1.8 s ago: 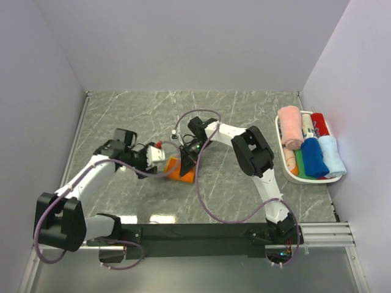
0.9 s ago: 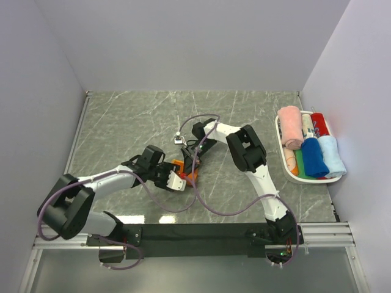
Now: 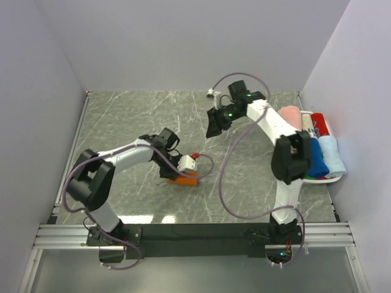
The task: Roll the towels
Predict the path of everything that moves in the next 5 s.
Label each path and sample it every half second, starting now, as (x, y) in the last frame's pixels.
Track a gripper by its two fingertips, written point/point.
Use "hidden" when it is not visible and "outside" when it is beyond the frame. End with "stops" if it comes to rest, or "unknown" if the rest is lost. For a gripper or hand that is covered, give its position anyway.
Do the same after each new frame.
orange towel: (183, 178) (183, 174) (183, 174) (182, 175) (180, 174) stops
robot's left gripper: (176, 178)/(175, 180) (177, 175)/(177, 176) (176, 176)/(177, 176) (176, 175)/(176, 175) (174, 173)/(175, 173) (156, 157)/(157, 156) (154, 161)/(158, 160) (159, 166)/(164, 163) (164, 170)/(168, 167) (169, 168)/(169, 168) (169, 167)/(169, 167)
robot's right gripper: (207, 137)/(212, 133) (232, 159)/(237, 155) (199, 171)/(202, 163) (183, 177)/(185, 168) (181, 175)/(181, 174) (179, 173)/(179, 171) (179, 171)/(179, 170) (179, 171)/(179, 170) (178, 170)/(178, 169) (181, 172)/(185, 163) (182, 176)/(184, 165)

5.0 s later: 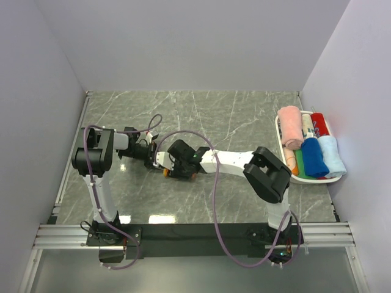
orange towel: (180, 172) (179, 169) (211, 159) (266, 158) (299, 157) (305, 157) (304, 157) (298, 162) stops
robot's left gripper: (169, 167)/(169, 167) (165, 165)/(168, 162) (156, 147)/(160, 146) (160, 145)/(165, 144) (161, 145)/(166, 145) (157, 142)/(163, 141) (154, 142)/(160, 141) (154, 142)/(160, 140) (154, 143)/(160, 141) (152, 142)/(158, 140) (144, 131)/(154, 130)
robot's right gripper: (183, 176)/(184, 165) (183, 173)/(184, 166) (212, 163)/(216, 159) (271, 157)/(277, 156) (303, 164)/(311, 163) (309, 160)/(316, 159) (305, 163)/(312, 162) (297, 165)/(304, 164) (291, 168)/(298, 167) (291, 160)/(308, 159) (271, 140)/(288, 136)

